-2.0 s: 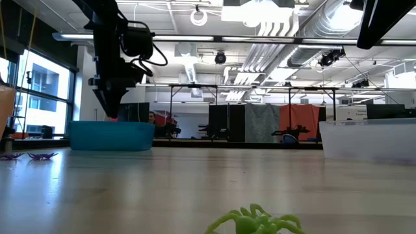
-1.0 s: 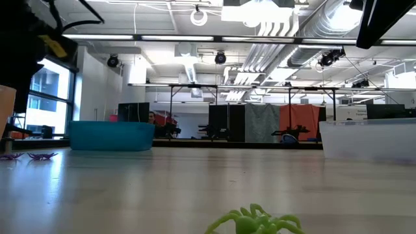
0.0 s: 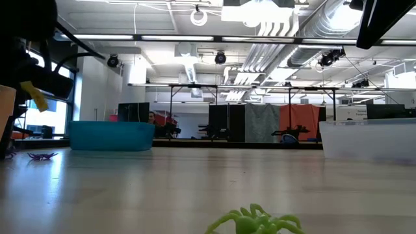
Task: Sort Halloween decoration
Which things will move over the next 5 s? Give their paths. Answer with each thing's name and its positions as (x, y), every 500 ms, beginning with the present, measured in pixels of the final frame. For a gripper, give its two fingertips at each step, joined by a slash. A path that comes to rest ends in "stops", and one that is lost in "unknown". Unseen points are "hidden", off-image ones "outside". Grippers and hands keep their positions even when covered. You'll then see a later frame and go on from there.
purple toy spider: (6, 154) (18, 140) (50, 107) hidden hidden hidden hidden hidden hidden hidden hidden
robot's left gripper: outside outside (45, 115)/(45, 115) (148, 11)/(148, 11) outside (163, 3)/(163, 3) (162, 4)/(162, 4) (157, 7)/(157, 7) (165, 9)/(165, 9) (179, 2)/(179, 2) outside
robot's right gripper: (380, 32)/(367, 48) (380, 32)/(367, 48) (379, 32)/(366, 48) (378, 32)/(366, 48) (317, 17)/(317, 33) (266, 13)/(274, 34) (247, 31)/(259, 48) (217, 5)/(228, 26) outside outside outside

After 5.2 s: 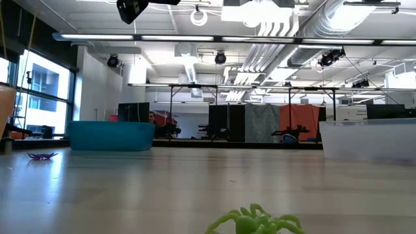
purple toy spider: hidden hidden hidden hidden hidden (359, 83) (392, 125) (394, 159) stops
robot's left gripper: outside (185, 4)/(185, 4) outside outside (186, 6)/outside (169, 25)/(167, 10) (163, 22)/(161, 4) (164, 24)/(167, 5) (152, 46)/(156, 33) (150, 43)/(155, 31) (150, 43)/(154, 30)
robot's right gripper: outside outside outside outside outside (357, 85)/(357, 85) (394, 118)/(396, 118) (414, 106)/outside outside outside outside

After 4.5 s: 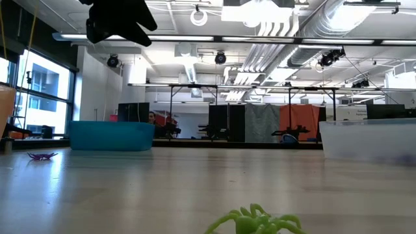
green toy spider: hidden hidden hidden hidden (356, 20) (243, 7) (221, 11) (215, 5) (214, 5) (208, 13) (170, 45)
robot's left gripper: (150, 43)/(155, 31) (150, 43)/(154, 30) (150, 43)/(154, 29) (152, 40)/(156, 27) (184, 10)/outside (202, 16)/outside (206, 22)/(211, 12) (214, 11)/outside (216, 14)/(222, 3) (219, 11)/(219, 11) (193, 29)/(193, 29)
robot's right gripper: outside outside outside outside (323, 15)/(323, 15) (233, 3)/(233, 3) (219, 7)/(219, 7) outside outside outside outside

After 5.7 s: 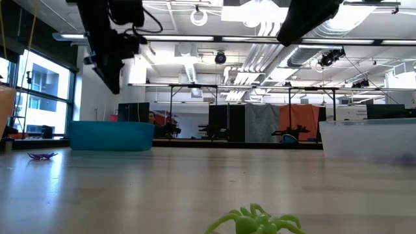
robot's left gripper: (117, 92)/(117, 92) (115, 100)/(117, 100) (155, 73)/(157, 66) (172, 10)/outside (169, 5)/outside (169, 5)/outside (168, 5)/outside (168, 5)/outside (169, 5)/outside (167, 11)/outside (217, 13)/(216, 4)
robot's right gripper: (280, 43)/(284, 46) (282, 44)/(285, 47) (348, 46)/(349, 55) outside outside outside outside outside outside outside outside

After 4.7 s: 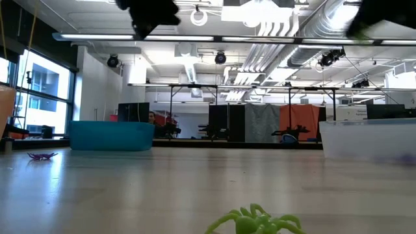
green toy spider: (359, 35) hidden hidden hidden hidden hidden (161, 51) hidden hidden hidden hidden
robot's left gripper: (179, 22)/(178, 12) (232, 8)/outside (238, 4)/outside outside outside outside (215, 25)/(215, 25) (120, 75)/(120, 75) (121, 109)/(121, 109) (133, 123)/(133, 123) (135, 120)/(138, 121)
robot's right gripper: (350, 40)/(350, 40) outside outside outside outside outside outside (326, 39)/(328, 47) stops

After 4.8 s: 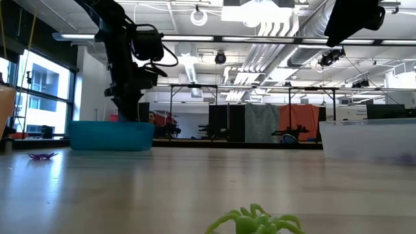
purple toy spider: (42, 157) (42, 157) (42, 157) (42, 157) (43, 156) (44, 155) (43, 155) (86, 125) (143, 76) (202, 2) hidden
robot's left gripper: (133, 122)/(134, 122) (133, 120)/(140, 121) (134, 82)/(140, 74) (68, 117)/(77, 115) (43, 136)/(52, 142) (45, 152)/(53, 161) (52, 159)/(52, 159) (73, 151)/(73, 151) (156, 75)/(156, 75) outside outside
robot's right gripper: (328, 38)/(330, 47) (328, 38)/(330, 47) (328, 38)/(330, 47) (328, 38)/(330, 47) (328, 38)/(330, 47) (328, 38)/(330, 47) (328, 38)/(330, 47) (328, 38)/(330, 47) (328, 38)/(330, 47) (332, 40)/(326, 45) (302, 24)/(304, 35)

